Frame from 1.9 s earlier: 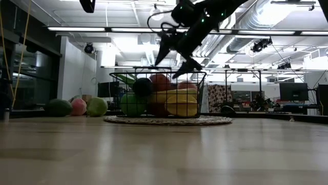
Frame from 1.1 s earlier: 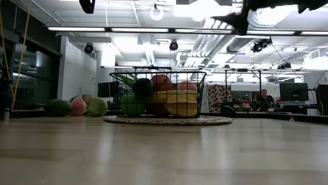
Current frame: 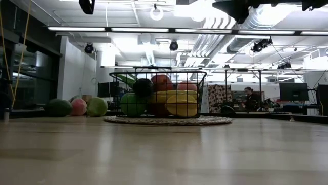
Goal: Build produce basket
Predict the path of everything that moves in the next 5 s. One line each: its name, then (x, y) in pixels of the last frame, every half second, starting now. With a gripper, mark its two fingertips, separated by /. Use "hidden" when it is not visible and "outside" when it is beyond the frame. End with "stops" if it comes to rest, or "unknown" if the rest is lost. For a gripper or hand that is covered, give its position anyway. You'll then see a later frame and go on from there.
robot's left gripper: outside outside outside outside (116, 6)/outside (116, 7)/outside (97, 36)/(108, 27) (57, 74)/(63, 80) (60, 86)/(68, 94) (59, 91)/(66, 100) (59, 92)/(63, 102)
robot's right gripper: outside/(212, 6) outside/(212, 7) outside/(215, 3) outside outside outside outside (217, 2)/(217, 2) (217, 3)/(217, 3) (218, 7)/(218, 7) (218, 9)/(218, 9)

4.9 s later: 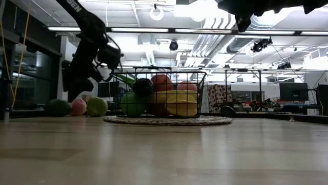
dark green mango: (58, 108) (59, 108) (62, 108) (63, 104) (77, 83) (109, 32) (113, 5) hidden hidden (126, 24) (133, 65)
robot's left gripper: (65, 91)/(69, 101) (55, 98)/(56, 110) (56, 101)/(57, 113) (54, 101)/(54, 109) (67, 85)/(72, 89) (108, 44)/(114, 36) (120, 6)/outside outside (117, 2)/outside (129, 30)/(135, 21) (132, 72)/(142, 69)
robot's right gripper: (218, 8)/(218, 8) (219, 10)/(219, 10) (219, 10)/(219, 10) (219, 10)/(219, 10) (219, 10)/(219, 10) (219, 10)/(219, 10) (219, 8)/(219, 8) outside stops

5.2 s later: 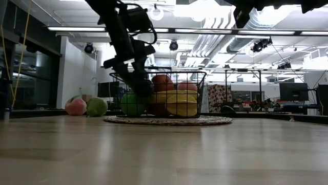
robot's left gripper: (131, 83)/(142, 80) (134, 83)/(145, 81) (127, 83)/(144, 82) (133, 56)/(147, 47) outside (132, 1)/outside outside outside outside (109, 17)/outside (83, 69)/(98, 66)

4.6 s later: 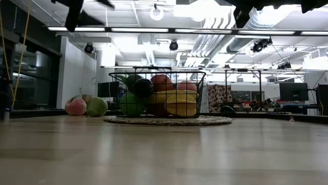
light green pear: (97, 107) (97, 107) (97, 107) (97, 107) (97, 107) (97, 107) (99, 92) (103, 53) (105, 30) hidden hidden
robot's left gripper: (107, 24)/(116, 9) (80, 78)/(95, 76) (82, 103)/(97, 104) (83, 113)/(97, 113) (83, 115)/(93, 117) (88, 116)/(91, 116) (88, 113)/(88, 113) (94, 77)/(94, 77) (113, 22)/(113, 22) outside outside

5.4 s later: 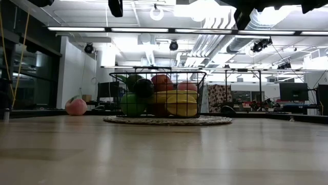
light green pear: hidden hidden (175, 5) (183, 59) (184, 77) (188, 84) stops
robot's left gripper: outside outside (164, 5)/(164, 5) (171, 68)/(171, 68) (168, 85)/(169, 84) (166, 74)/(173, 70) (154, 13)/(158, 2) outside outside outside outside

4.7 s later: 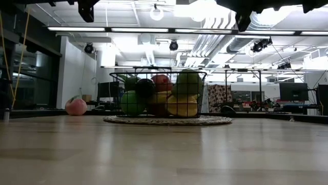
robot's right gripper: (217, 4)/(217, 4) (217, 2)/(217, 2) outside/(214, 4) outside outside outside outside outside outside outside outside

